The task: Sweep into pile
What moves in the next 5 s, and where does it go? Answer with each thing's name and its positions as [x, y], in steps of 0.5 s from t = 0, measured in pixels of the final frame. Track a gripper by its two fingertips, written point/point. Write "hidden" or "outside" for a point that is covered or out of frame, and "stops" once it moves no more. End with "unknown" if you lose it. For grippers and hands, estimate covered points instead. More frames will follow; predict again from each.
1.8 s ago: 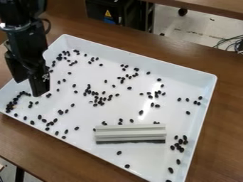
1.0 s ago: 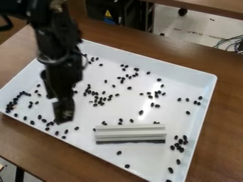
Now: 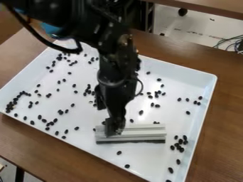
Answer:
silver bar sweeper: [131, 134] [130, 134] [129, 132] [118, 122] [73, 87] [40, 68] [49, 68] [53, 62] [57, 61] [88, 76] [120, 90]
black beans: [97, 100] [97, 100] [97, 100] [97, 100] [97, 100] [97, 100] [97, 100] [97, 100] [97, 100] [99, 102] [102, 103]
black robot gripper: [114, 136]/[102, 109] [117, 144]/[106, 119] [113, 146]/[106, 126] [103, 139]/[97, 125] [62, 106]/[52, 95] [34, 86]/[22, 78] [43, 83]/[30, 75] [47, 77]/[35, 69] [51, 76]/[39, 68] [81, 92]/[70, 83] [112, 108]/[100, 98]

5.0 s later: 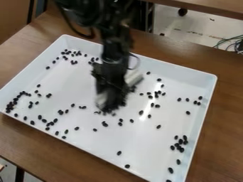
silver bar sweeper: [120, 90] [147, 117] [119, 103] [76, 81] [42, 78] [33, 87] [30, 94] [52, 100] [82, 110] [130, 128] [131, 129]
black beans: [102, 103] [109, 109] [111, 111] [112, 112] [112, 112] [112, 112] [112, 112] [113, 113] [117, 115] [126, 120] [131, 124]
black robot gripper: [112, 108]/[100, 98] [137, 140]/[124, 126] [108, 123]/[97, 109] [64, 97]/[54, 85] [31, 94]/[20, 83] [25, 103]/[14, 92] [22, 110]/[11, 99] [44, 118]/[32, 107] [74, 128]/[62, 117] [123, 149]/[111, 135] [122, 149]/[110, 136]

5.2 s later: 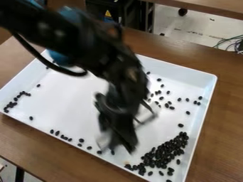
silver bar sweeper: [127, 128] [94, 96] [80, 87] [65, 78] [61, 74] [60, 69] [67, 65] [94, 73] [131, 86] [160, 99] [156, 117]
black beans: [133, 125] [133, 125] [133, 125] [133, 125] [133, 125] [133, 125] [133, 125] [136, 126] [139, 128] [143, 129] [144, 131]
black robot gripper: [117, 147]/[105, 134] [84, 114]/[72, 102] [73, 105]/[60, 96] [61, 95]/[48, 89] [59, 91]/[45, 86] [59, 86]/[45, 81] [64, 80]/[51, 75] [90, 89]/[77, 82] [125, 102]/[113, 94] [153, 117]/[140, 107] [146, 138]/[133, 126]

